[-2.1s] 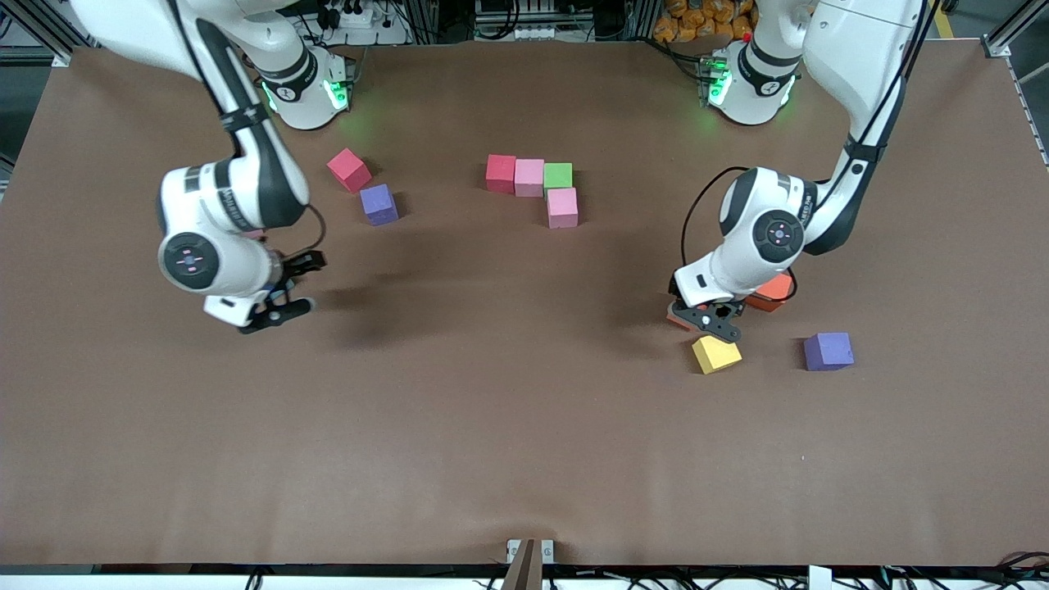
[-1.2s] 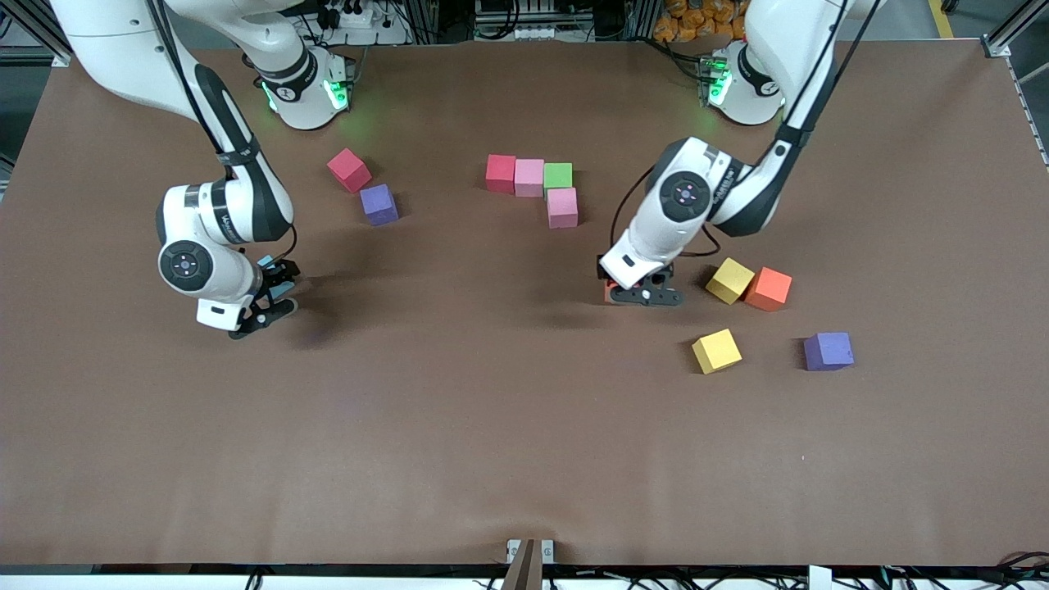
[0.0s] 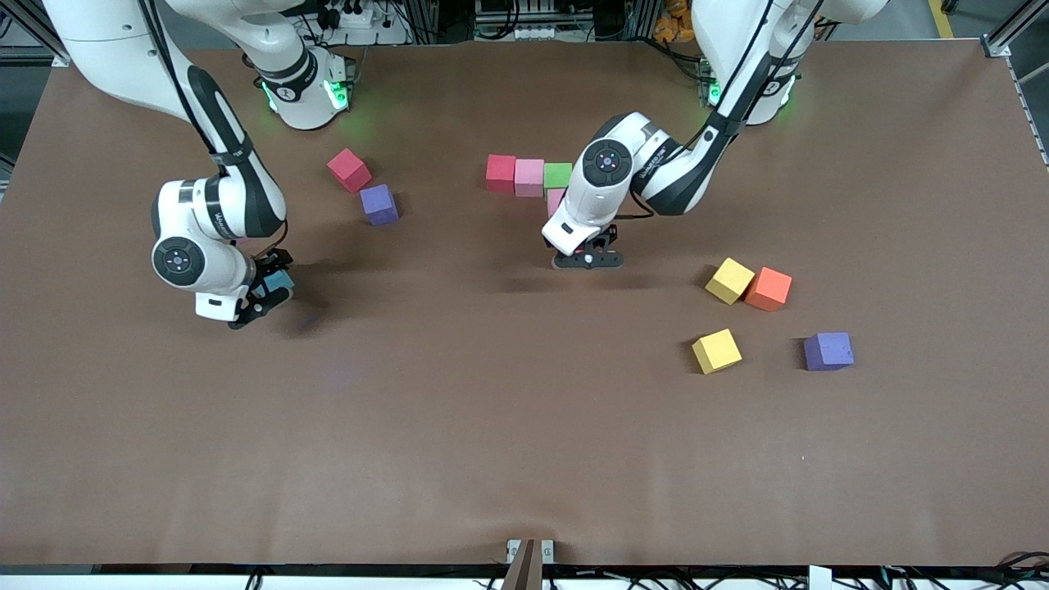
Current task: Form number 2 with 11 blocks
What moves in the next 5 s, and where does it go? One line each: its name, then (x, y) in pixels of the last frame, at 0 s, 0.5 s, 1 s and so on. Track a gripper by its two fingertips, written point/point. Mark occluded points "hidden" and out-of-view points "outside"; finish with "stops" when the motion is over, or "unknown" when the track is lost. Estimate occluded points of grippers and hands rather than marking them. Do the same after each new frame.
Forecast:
teal block: (275, 284) (273, 285) (279, 292) hidden hidden hidden hidden hidden hidden hidden (515, 243)
robot's left gripper: (560, 250)/(584, 249) (554, 243)/(579, 244) (551, 240)/(575, 241) (547, 237)/(571, 237) (546, 236)/(571, 237) (546, 237)/(573, 237) (539, 235)/(580, 235) (541, 245)/(583, 244) (575, 268)/(619, 263) (627, 303)/(673, 297) (672, 335)/(714, 322)
robot's right gripper: (246, 289)/(282, 266) (249, 283)/(275, 266) (256, 292)/(276, 275) (306, 309)/(319, 285) (353, 292)/(362, 266) (354, 285)/(362, 259) (360, 284)/(368, 259) (377, 275)/(386, 250) (412, 264)/(422, 240) (458, 258)/(468, 234) (503, 247)/(511, 224)

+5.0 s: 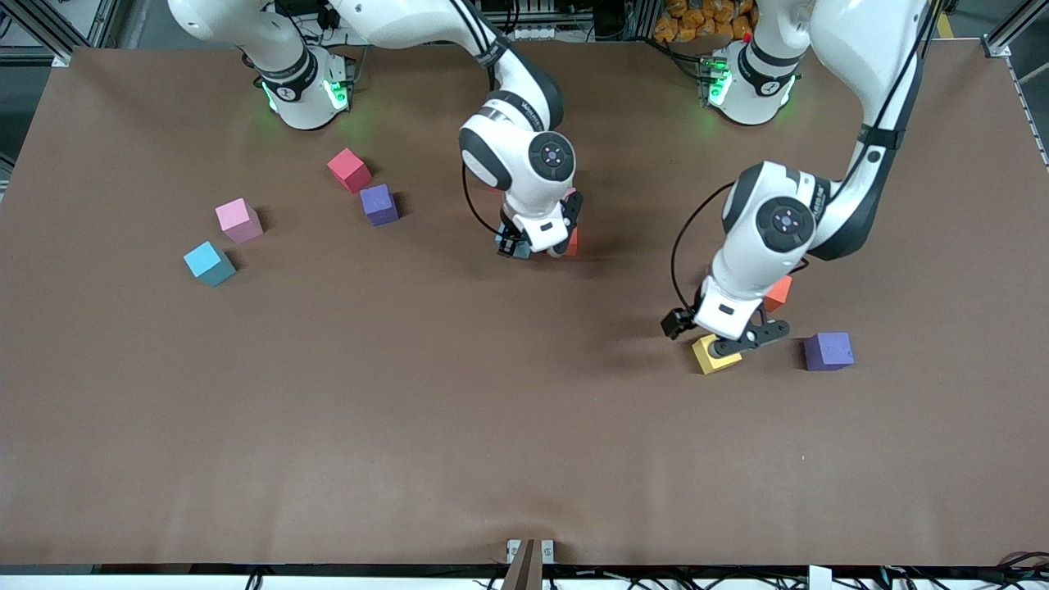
yellow block: (716, 351) (716, 351) (716, 351) (716, 351) (716, 351) (716, 351) (716, 351) (716, 351) (702, 355) (659, 344) hidden
robot's left gripper: (673, 336)/(716, 322) (681, 353)/(722, 338) (697, 356)/(740, 343) (699, 355)/(742, 343) (699, 355)/(741, 342) (702, 355)/(744, 342) (702, 354)/(741, 342) (705, 356)/(735, 346) (694, 359)/(718, 351) (637, 339)/(662, 334) (580, 302)/(608, 305)
robot's right gripper: (503, 247)/(512, 224) (512, 242)/(519, 219) (517, 243)/(524, 220) (519, 244)/(525, 222) (521, 245)/(528, 223) (523, 251)/(532, 215) (526, 250)/(536, 213) (490, 252)/(507, 214) (411, 261)/(437, 226) (377, 236)/(414, 215) (359, 225)/(396, 207)

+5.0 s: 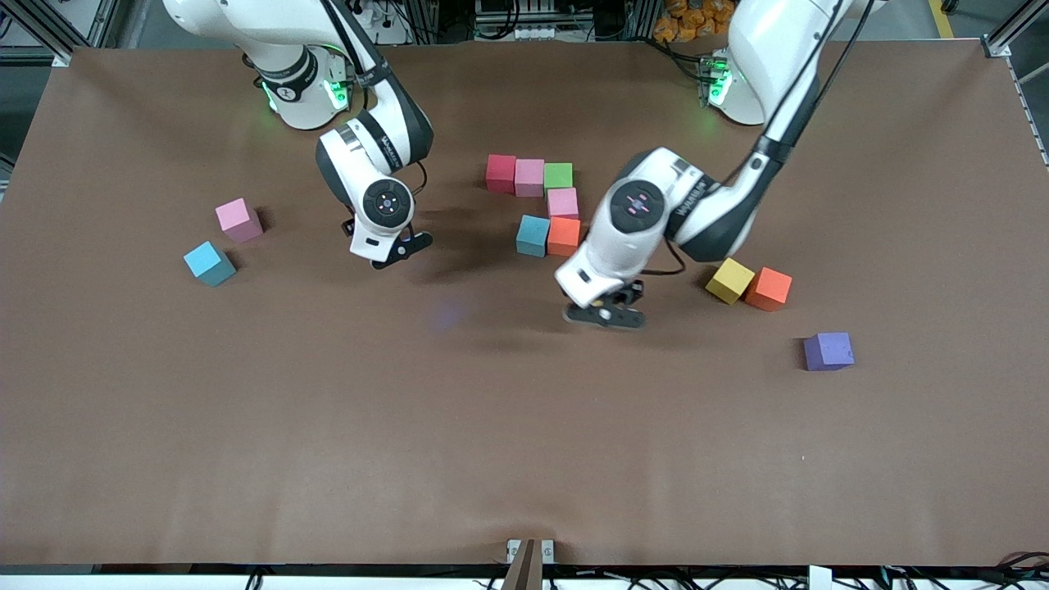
yellow block: hidden (555, 285) (546, 275) (531, 253) (526, 242) (524, 240) (526, 242) (523, 239) (519, 234) (509, 223) (502, 219)
purple block: hidden hidden hidden hidden (379, 218) (384, 220) (385, 231) (366, 247) (339, 263) (317, 288) (314, 301)
robot's left gripper: (579, 301)/(606, 304) (545, 272)/(570, 284) (539, 259)/(556, 279) (527, 239)/(538, 261) (521, 229)/(528, 251) (522, 229)/(527, 251) (524, 232)/(529, 254) (521, 229)/(527, 251) (517, 223)/(521, 245) (505, 210)/(507, 231) (503, 210)/(504, 231)
robot's right gripper: (358, 225)/(396, 207) (353, 217)/(389, 200) (355, 210)/(393, 194) (355, 205)/(392, 190) (363, 204)/(384, 196) (369, 218)/(386, 206) (370, 238)/(383, 221) (366, 249)/(378, 230) (333, 269)/(346, 250) (300, 291)/(317, 274) (297, 298)/(317, 286)

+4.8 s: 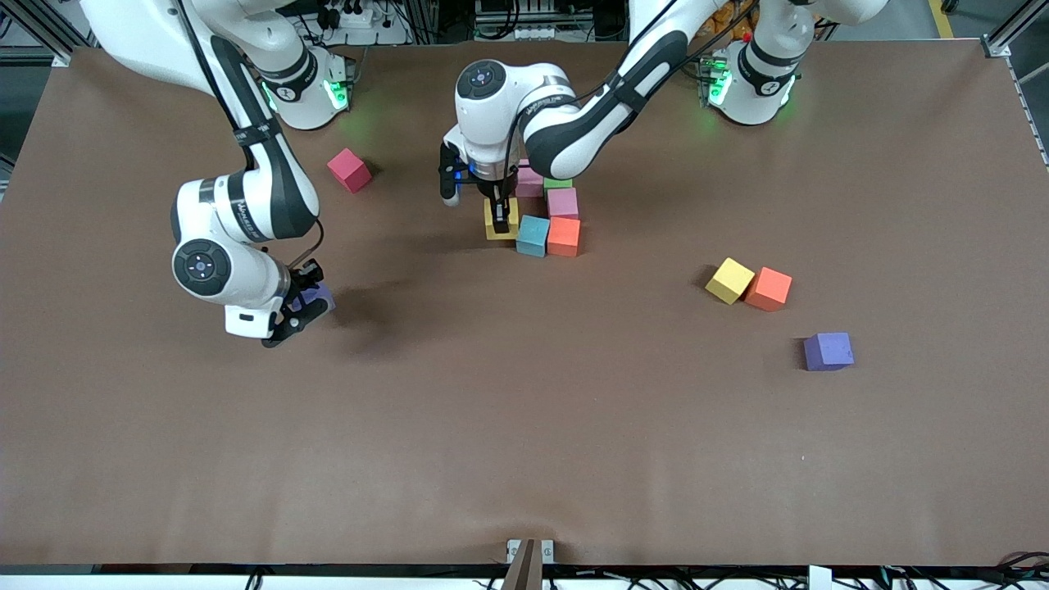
purple block: (313, 300) (315, 301) (318, 299) (321, 295) (321, 291) (328, 287) (331, 283) stops
robot's left gripper: (501, 208)/(503, 230) (501, 211)/(502, 232) (496, 212)/(497, 233) (497, 213)/(498, 234) (499, 214)/(499, 235) (502, 216)/(502, 237) (503, 218)/(503, 239) (502, 223)/(502, 244) (502, 223)/(501, 244) (505, 227)/(505, 248) (503, 218)/(503, 253)
robot's right gripper: (293, 299)/(313, 285) (293, 298)/(314, 287) (298, 294)/(319, 286) (302, 288)/(324, 282) (303, 286)/(325, 281) (309, 283)/(330, 279) (316, 276)/(337, 274) stops

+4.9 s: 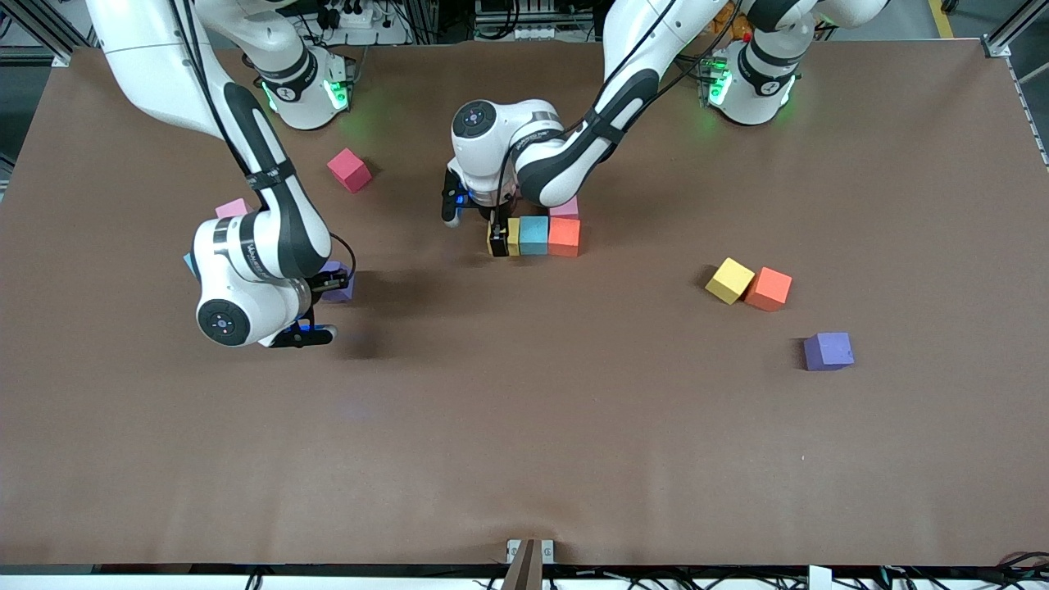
purple block: (334, 280) (343, 282) (369, 285) (411, 282) (452, 278) (481, 275) (493, 275) hidden hidden hidden hidden
robot's left gripper: (504, 218)/(504, 253) (498, 211)/(496, 246) (530, 225)/(536, 264) (604, 288)/(631, 326) (679, 303)/(724, 330) (694, 293)/(739, 315) (691, 289)/(735, 310) (694, 285)/(737, 305) (697, 286)/(739, 306) stops
robot's right gripper: (318, 275)/(340, 273) (328, 276)/(350, 274) (353, 277)/(375, 277) (395, 278)/(417, 279) (441, 270)/(463, 272) (472, 265)/(493, 268) (489, 263)/(510, 265) (488, 258)/(509, 259) stops

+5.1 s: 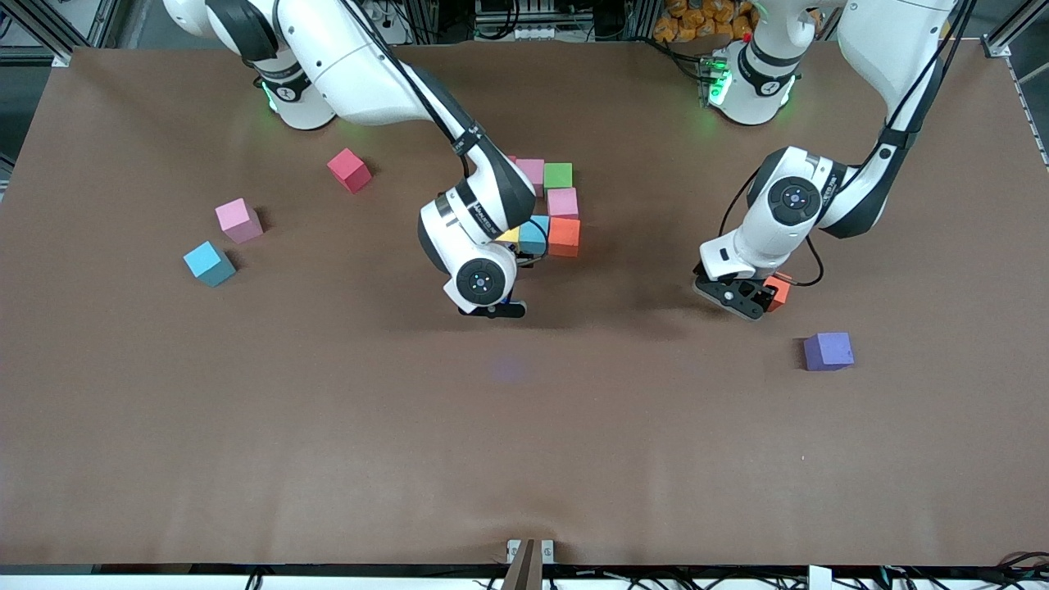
robot's right gripper: (489, 253)/(511, 254) (479, 254)/(520, 255) (476, 258)/(519, 259) (411, 274)/(456, 277) (318, 283)/(365, 288) (226, 288)/(269, 301) (161, 274)/(194, 298) (173, 269)/(201, 295) (181, 257)/(207, 284) (186, 252)/(212, 278) (196, 255)/(211, 271)

